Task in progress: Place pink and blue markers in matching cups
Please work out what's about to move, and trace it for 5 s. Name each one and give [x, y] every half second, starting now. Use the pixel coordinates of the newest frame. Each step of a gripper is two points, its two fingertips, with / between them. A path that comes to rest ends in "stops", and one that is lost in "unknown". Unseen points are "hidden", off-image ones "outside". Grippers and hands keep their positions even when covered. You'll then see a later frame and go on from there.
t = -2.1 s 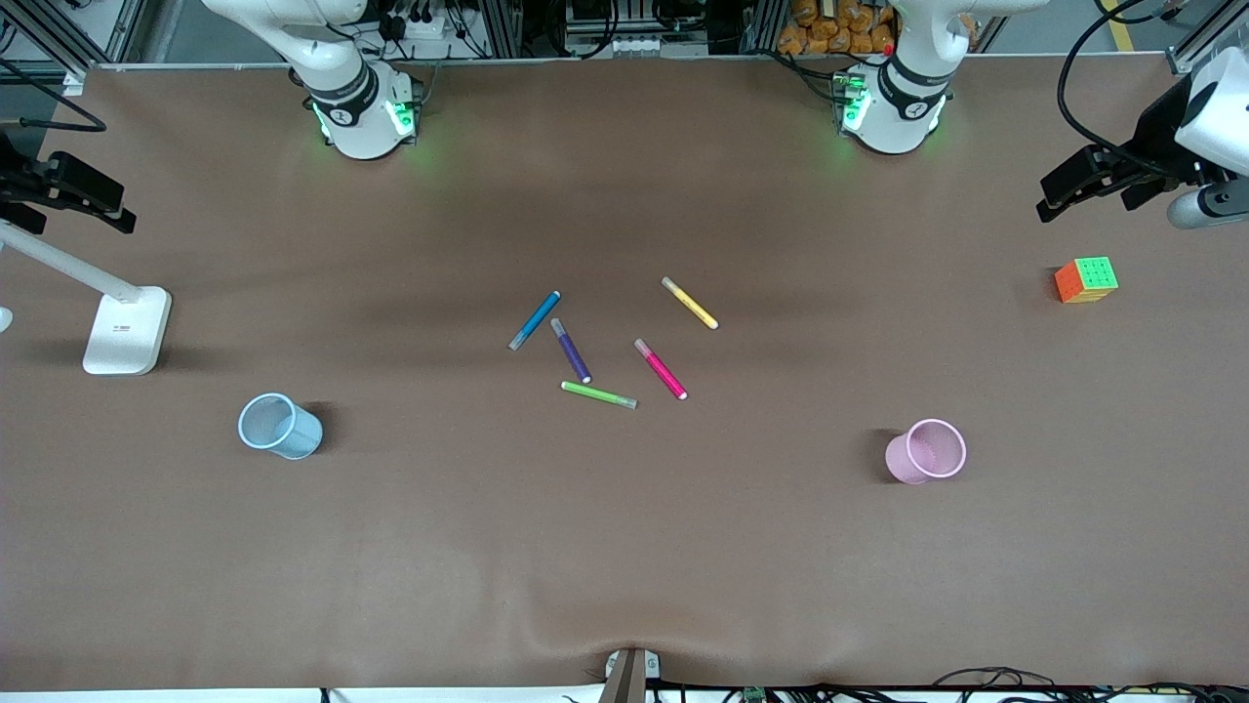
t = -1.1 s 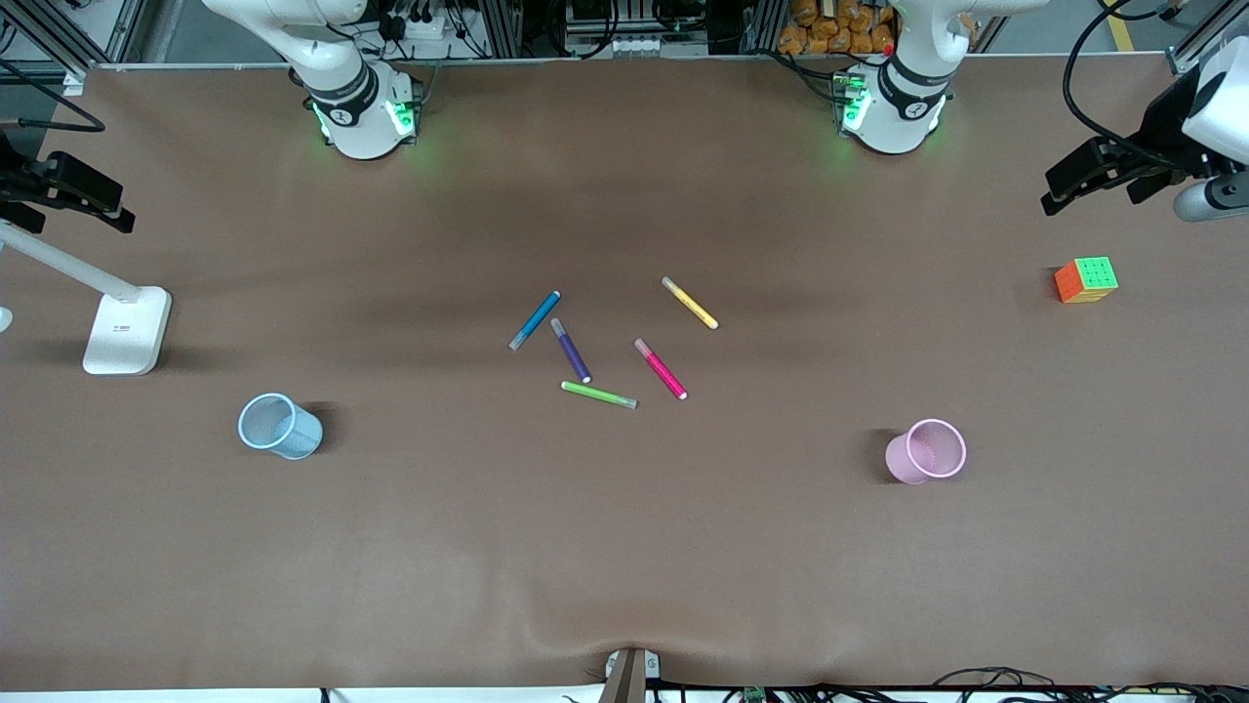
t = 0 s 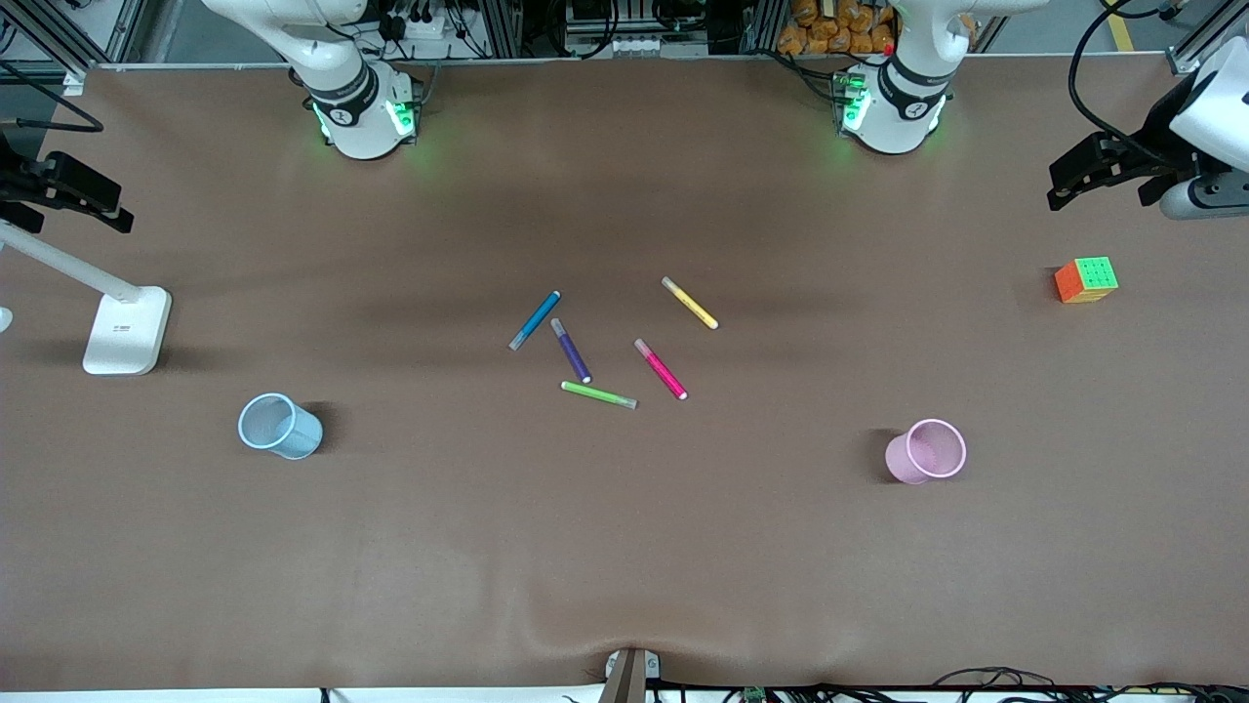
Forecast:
pink marker: [662, 369] [662, 369] [662, 369] [662, 369] [662, 369] [662, 369] [662, 369] [662, 369] [662, 369] [668, 374] [735, 397]
robot's left gripper: [1055, 207]/[1139, 202] [1050, 209]/[1133, 204] [1000, 231]/[1081, 226] [883, 288]/[954, 278] [771, 335]/[831, 316] [685, 353]/[736, 328] [641, 364]/[679, 339] [636, 359]/[664, 340] [643, 362]/[666, 346] [651, 361]/[659, 356] [681, 398]/[689, 392]
robot's right gripper: [46, 227]/[129, 225] [46, 227]/[129, 225] [46, 226]/[129, 225] [46, 225]/[128, 224] [45, 225]/[128, 224] [47, 227]/[129, 226] [74, 273]/[152, 274] [114, 319]/[185, 321] [127, 339]/[196, 340] [159, 346]/[221, 353] [212, 343]/[267, 360]

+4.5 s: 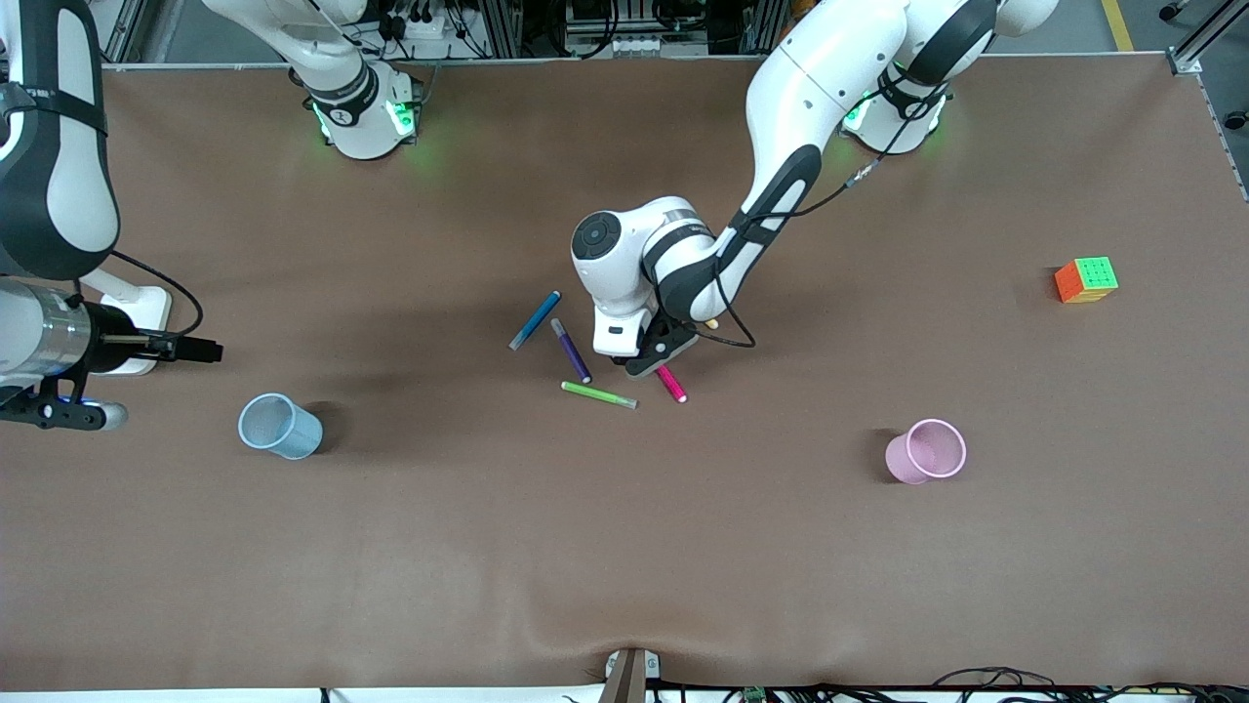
pink marker: [663, 373] [731, 395] [798, 417] [891, 429] [931, 417] [932, 414] [931, 416] [935, 418] [924, 444] stops
blue marker: [535, 320] [535, 320] [535, 320] [535, 320] [535, 320] [535, 320] [535, 320] [535, 320] [533, 335] [468, 366] [362, 411]
robot's left gripper: [651, 360]/[658, 355] [678, 396]/[686, 390] [780, 411]/[789, 405] [878, 410]/[888, 404] [928, 406]/[937, 401] [922, 404]/[929, 398] [928, 409]/[934, 403] [928, 411]/[933, 404] [926, 423]/[945, 398] [968, 435]/[1002, 400] [1040, 388]/[1097, 367]
robot's right gripper: [156, 346]/[219, 353] [207, 343]/[263, 360] [316, 340]/[368, 370] [410, 341]/[453, 375] [463, 338]/[498, 367] [494, 339]/[515, 356] [503, 335]/[521, 349] [516, 333]/[526, 341] [513, 349]/[520, 354] [444, 383]/[452, 389] [340, 434]/[350, 439]

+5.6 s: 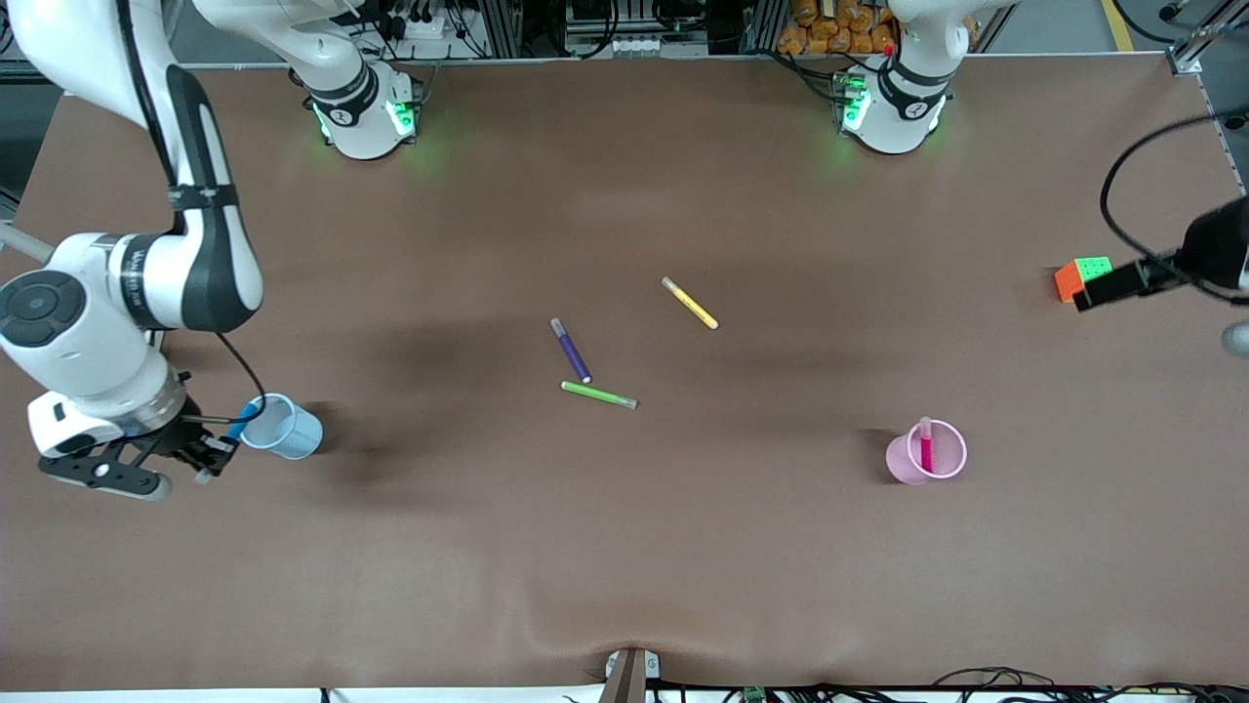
blue marker: [228, 441] [231, 448] [249, 445] [261, 436] [269, 432] stops
robot's left gripper: [1080, 307]/[1151, 289] [1071, 263]/[1150, 253] [1052, 231]/[1130, 223] [1042, 220]/[1122, 214] [1053, 220]/[1136, 213] [1064, 219]/[1148, 213] [1064, 217]/[1147, 212] [1061, 212]/[1146, 207] [1065, 200]/[1151, 195] [1064, 195]/[1150, 190] [1054, 195]/[1139, 191]
robot's right gripper: [207, 468]/[218, 471] [206, 481]/[217, 483] [223, 477]/[234, 479] [234, 467]/[244, 469] [206, 467]/[255, 476] [177, 462]/[239, 476] [175, 446]/[237, 463] [133, 399]/[200, 418] [68, 347]/[138, 361] [34, 258]/[110, 268] [10, 255]/[90, 261]

